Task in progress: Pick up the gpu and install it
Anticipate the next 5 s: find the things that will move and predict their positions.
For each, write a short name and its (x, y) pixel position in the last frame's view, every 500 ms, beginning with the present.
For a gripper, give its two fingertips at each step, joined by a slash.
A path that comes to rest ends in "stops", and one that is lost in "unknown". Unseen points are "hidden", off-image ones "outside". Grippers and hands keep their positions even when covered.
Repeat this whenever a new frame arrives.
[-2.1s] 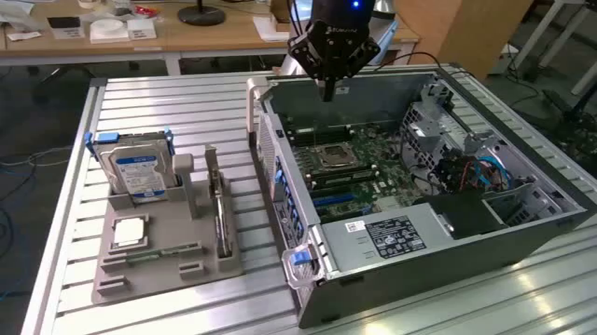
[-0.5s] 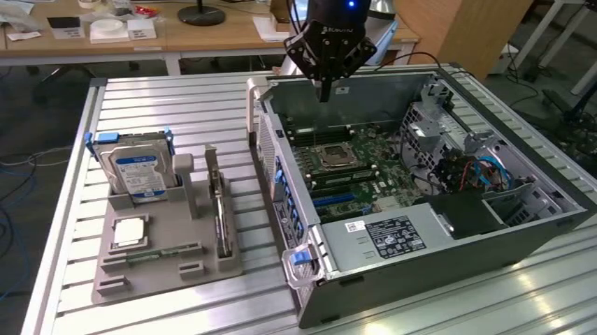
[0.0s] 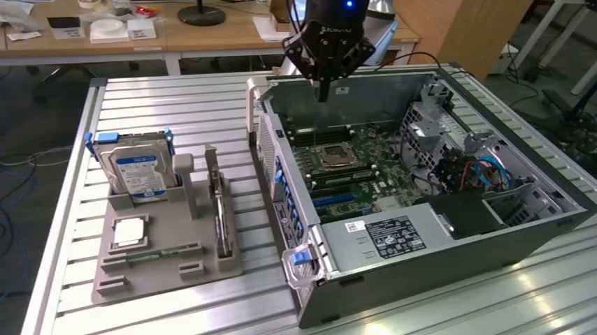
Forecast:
gripper: (320, 98)/(319, 98) (316, 99)/(316, 99) (313, 99)/(312, 99) (309, 99)/(309, 99) (306, 100)/(306, 100) (304, 100)/(303, 100) (301, 100)/(300, 100) (298, 100)/(298, 100) (296, 101)/(295, 101) (293, 101)/(293, 101) (291, 101)/(290, 101)

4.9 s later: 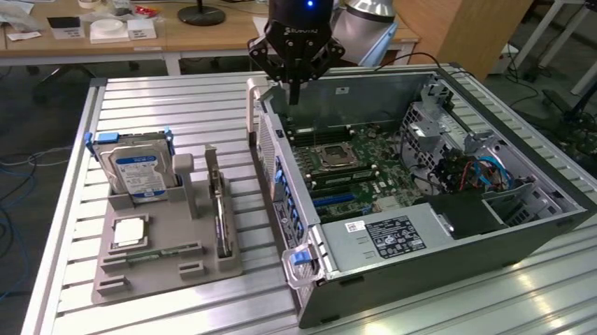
gripper: (291, 101)/(291, 101) (289, 101)/(288, 101) (285, 102)/(285, 102) (282, 102)/(281, 102) (278, 102)/(278, 102) (275, 103)/(275, 103) (274, 103)/(273, 103) (272, 103)/(272, 103) (269, 103)/(269, 103) (265, 104)/(264, 104) (260, 104)/(260, 104)

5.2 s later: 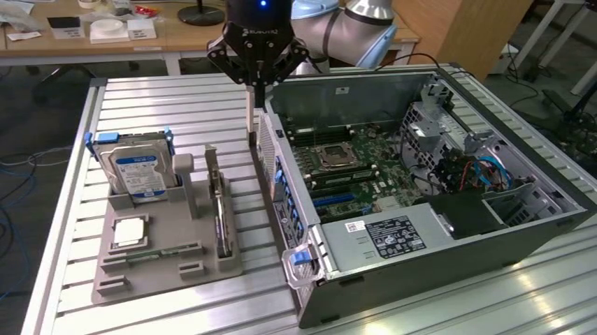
gripper: (258, 104)/(258, 104) (254, 105)/(253, 105) (249, 105)/(249, 105) (244, 105)/(244, 105) (240, 106)/(239, 106) (235, 106)/(235, 106) (230, 106)/(230, 106) (225, 107)/(224, 107) (218, 107)/(218, 107) (212, 108)/(212, 108) (207, 110)/(207, 110)

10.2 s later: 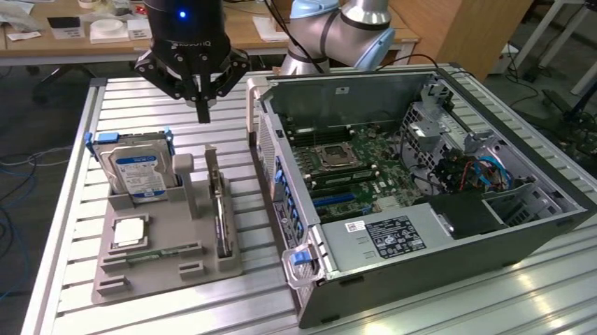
gripper: (204, 119)/(204, 119) (205, 120)/(204, 120) (205, 123)/(205, 123) (205, 125)/(205, 125) (205, 125)/(205, 125) (205, 125)/(205, 125) (205, 126)/(205, 126) (206, 129)/(205, 129) (206, 134)/(206, 134) (207, 139)/(207, 139) (207, 140)/(207, 140)

